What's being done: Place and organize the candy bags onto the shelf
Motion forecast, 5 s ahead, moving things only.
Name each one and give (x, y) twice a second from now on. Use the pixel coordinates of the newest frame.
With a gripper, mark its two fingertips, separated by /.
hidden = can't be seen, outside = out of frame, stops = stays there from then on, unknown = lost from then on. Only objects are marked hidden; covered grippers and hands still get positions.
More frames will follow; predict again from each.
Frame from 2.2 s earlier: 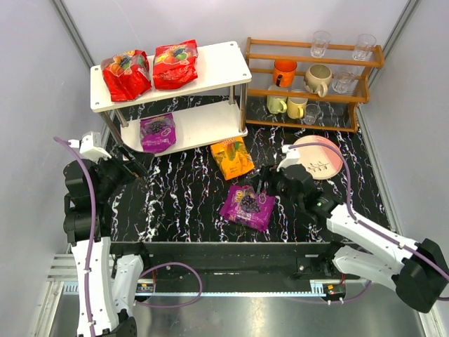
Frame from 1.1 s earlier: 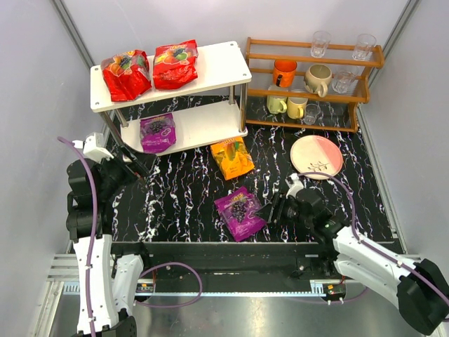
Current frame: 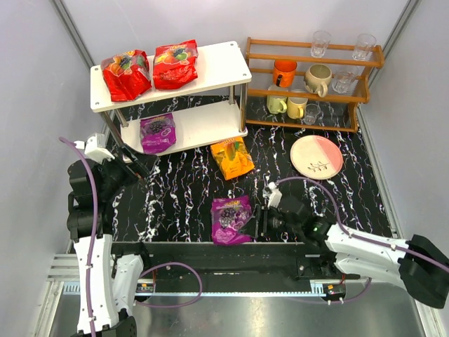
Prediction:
purple candy bag: (232, 220) (232, 221) (232, 221) (235, 218) (220, 196) (214, 163) (195, 142) (195, 134) (192, 129) (195, 127) (195, 126)
robot's right gripper: (239, 232)/(247, 231) (245, 227)/(254, 227) (242, 227)/(253, 227) (244, 222)/(244, 222) (228, 199)/(228, 199) (219, 165)/(219, 165) (201, 142)/(201, 142) (202, 132)/(202, 132) (200, 129)/(200, 129) (203, 126)/(203, 126) (200, 125)/(209, 122)

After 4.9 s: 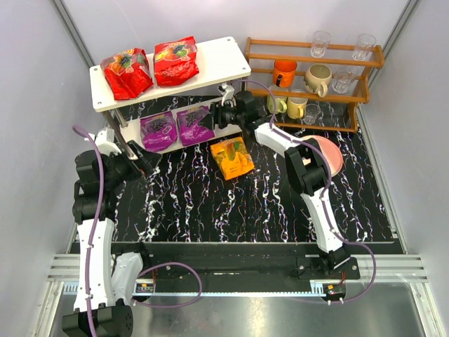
orange candy bag: (232, 157) (232, 157) (232, 157) (232, 157) (235, 161) (243, 171) (249, 182) stops
robot's right gripper: (200, 124)/(207, 121) (205, 128)/(217, 124) (211, 124)/(221, 123) (223, 145)/(238, 144) (236, 161)/(252, 161) (247, 178)/(247, 178) (266, 182)/(266, 182) (257, 166)/(257, 166) (242, 174)/(242, 174) (246, 168)/(259, 170) (260, 187)/(274, 193)

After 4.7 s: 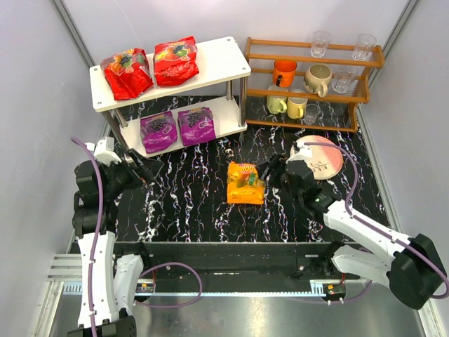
orange candy bag: (246, 183) (247, 184) (248, 186) (259, 130) (251, 53) (241, 49) (232, 50) (222, 51) (218, 52) stops
robot's right gripper: (257, 167)/(271, 171) (255, 188)/(269, 195) (257, 190)/(257, 190) (269, 133)/(269, 133) (258, 34)/(258, 34) (244, 41)/(244, 41) (240, 41)/(240, 41) (229, 45)/(229, 45) (228, 47)/(228, 47) (224, 53)/(231, 52) (243, 43)/(253, 42)

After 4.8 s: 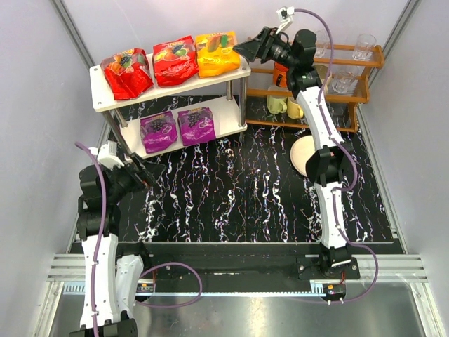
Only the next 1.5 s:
robot's left gripper: (146, 172)/(164, 165) (143, 177)/(161, 168) (137, 177)/(156, 168) (135, 178)/(155, 170)
robot's right gripper: (234, 48)/(243, 47) (263, 86)/(278, 86) (292, 152)/(309, 155) (305, 177)/(322, 184)

